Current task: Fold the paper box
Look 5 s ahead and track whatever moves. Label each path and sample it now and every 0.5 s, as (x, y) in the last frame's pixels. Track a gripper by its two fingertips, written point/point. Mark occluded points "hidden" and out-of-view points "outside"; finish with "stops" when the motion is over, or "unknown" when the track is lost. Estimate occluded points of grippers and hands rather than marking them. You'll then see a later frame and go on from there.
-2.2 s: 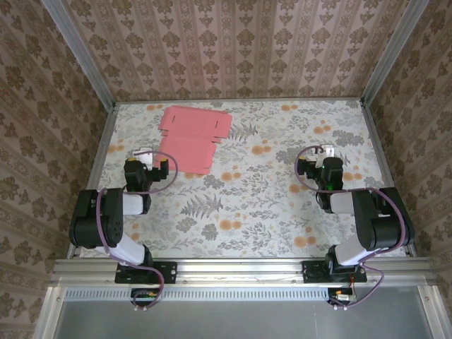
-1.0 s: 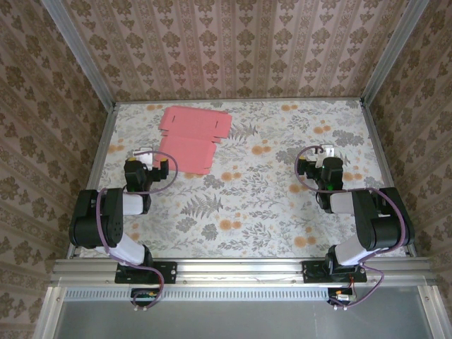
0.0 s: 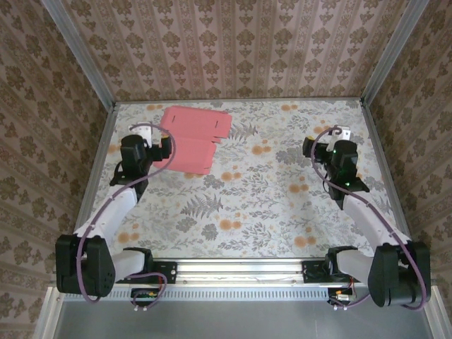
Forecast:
pink paper box: (191, 139) (191, 139) (191, 139) (196, 144) (212, 162) (218, 172) (218, 172) (218, 172) (218, 172) (218, 172) (212, 169)
robot's left gripper: (137, 138)/(164, 138) (164, 147)/(187, 145) (186, 153)/(208, 152) (195, 159)/(216, 157) (222, 186)/(244, 185) (200, 164)/(221, 160) (178, 151)/(193, 148) (177, 150)/(193, 149) (181, 151)/(195, 151) (181, 152)/(194, 152) (182, 152)/(191, 152)
robot's right gripper: (311, 138)/(337, 142) (304, 149)/(327, 157) (278, 168)/(300, 172) (270, 176)/(291, 180) (271, 179)/(293, 182) (257, 187)/(278, 186) (245, 192)/(266, 189) (245, 192)/(266, 188) stops

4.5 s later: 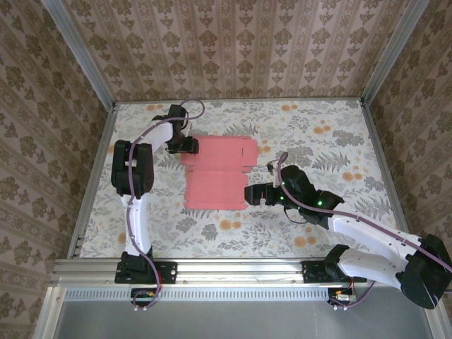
pink paper box: (218, 172) (212, 169) (206, 167) (190, 166) (157, 166) (194, 180) (209, 183) (208, 182) (209, 182) (213, 187) (225, 197)
robot's left gripper: (181, 152)/(194, 152) (183, 152)/(191, 152) (185, 144)/(189, 143) (163, 136)/(167, 136) (172, 129)/(174, 130) (232, 154)/(242, 157) (190, 151)/(207, 148) (160, 161)/(179, 154) (160, 163)/(179, 156) (161, 161)/(180, 154) (173, 171)/(192, 165)
robot's right gripper: (246, 190)/(267, 187) (247, 189)/(268, 186) (248, 192)/(270, 188) (252, 191)/(274, 187) (264, 191)/(286, 189) (276, 197)/(299, 196) (245, 199)/(268, 195) (194, 201)/(216, 195) (194, 213)/(216, 208) (207, 218)/(228, 211) (239, 226)/(261, 218)

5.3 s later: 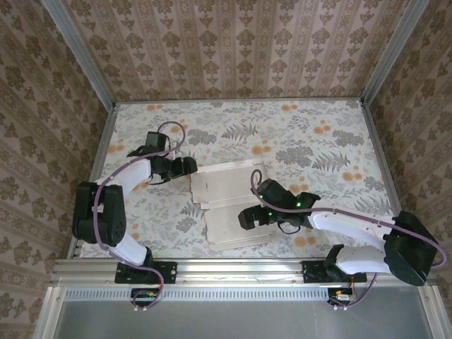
robot's left gripper: (180, 175)/(195, 170) (185, 175)/(198, 173) (186, 180)/(196, 179) (191, 180)/(197, 179) (196, 178)/(196, 178) (203, 169)/(203, 169) (200, 168)/(200, 168) (200, 170)/(200, 170) (202, 174)/(202, 174) (206, 177)/(206, 177) (206, 183)/(206, 183)
robot's right gripper: (243, 220)/(265, 212) (232, 227)/(252, 220) (230, 231)/(249, 224) (229, 230)/(248, 223) (229, 229)/(248, 223) (230, 220)/(249, 219) (231, 219)/(250, 218) (232, 218)/(252, 218) (238, 218)/(253, 218) (249, 220)/(252, 220) (250, 220)/(251, 220)

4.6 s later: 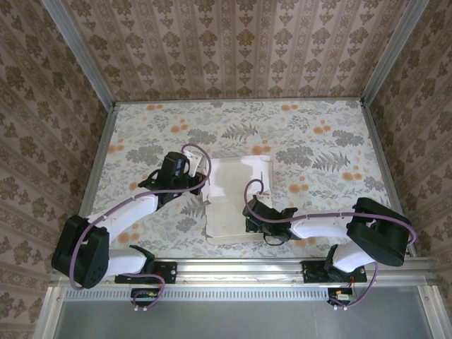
pink paper box: (238, 199) (238, 202) (237, 205) (237, 208) (235, 211) (233, 215) (235, 215) (238, 214) stops
robot's left gripper: (204, 178)/(204, 178) (206, 183)/(206, 183) (208, 187)/(208, 187) (208, 188)/(208, 188) (203, 193)/(203, 193) (204, 195)/(204, 195) (209, 193)/(209, 193) (217, 190)/(217, 190) stops
robot's right gripper: (249, 220)/(251, 220) (250, 220)/(251, 220) (253, 219)/(254, 219) (250, 223)/(251, 223) (246, 225)/(247, 225) (240, 222)/(241, 221) (251, 179)/(257, 178) (240, 166)/(246, 165) (227, 168)/(233, 167) (221, 168)/(228, 167) (218, 170)/(227, 169)

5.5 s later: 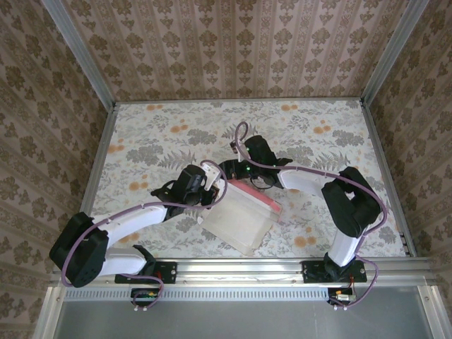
pink paper box: (239, 214) (240, 214) (240, 214) (240, 214) (241, 214) (240, 214) (240, 213) (240, 211) (241, 209) (239, 202) (234, 188)
robot's left gripper: (217, 189)/(217, 189) (214, 191)/(216, 192) (200, 190)/(206, 193) (208, 191)/(215, 194) (216, 186)/(223, 190) (217, 182)/(224, 187) (220, 178)/(227, 182) (225, 177)/(227, 178) (226, 175)/(226, 176) (223, 173)/(224, 173) (213, 172)/(215, 172)
robot's right gripper: (216, 172)/(227, 170) (215, 172)/(226, 170) (216, 172)/(226, 170) (216, 172)/(226, 170) (218, 170)/(225, 170) (218, 170)/(224, 170) (219, 168)/(224, 169) (220, 167)/(225, 167) (220, 165)/(225, 165) (221, 162)/(231, 163) (236, 146)/(249, 150)

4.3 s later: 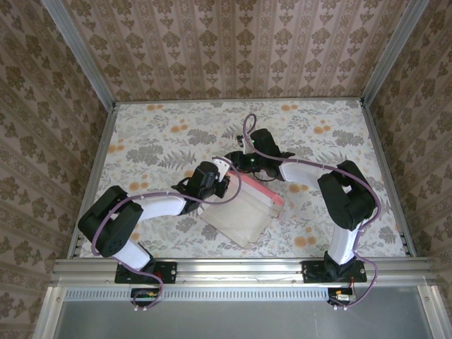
pink paper box: (242, 208) (236, 194) (231, 180) (227, 168) (227, 167) (227, 167) (227, 167) (227, 167) (227, 167) (230, 166) (231, 167)
robot's left gripper: (225, 175)/(226, 175) (215, 171)/(217, 172) (210, 163)/(211, 163) (203, 146)/(205, 146) (199, 147)/(206, 148) (192, 155)/(214, 158) (205, 173)/(224, 175) (211, 173)/(230, 176) (212, 178)/(231, 181) (215, 178)/(234, 182) (216, 179)/(236, 183)
robot's right gripper: (221, 164)/(228, 165) (229, 153)/(242, 156) (248, 151)/(261, 154) (258, 152)/(273, 154) (262, 152)/(278, 153) (254, 156)/(269, 157) (254, 158)/(266, 161) (242, 158)/(254, 164) (240, 151)/(253, 158) (247, 150)/(260, 156) (250, 149)/(264, 156)

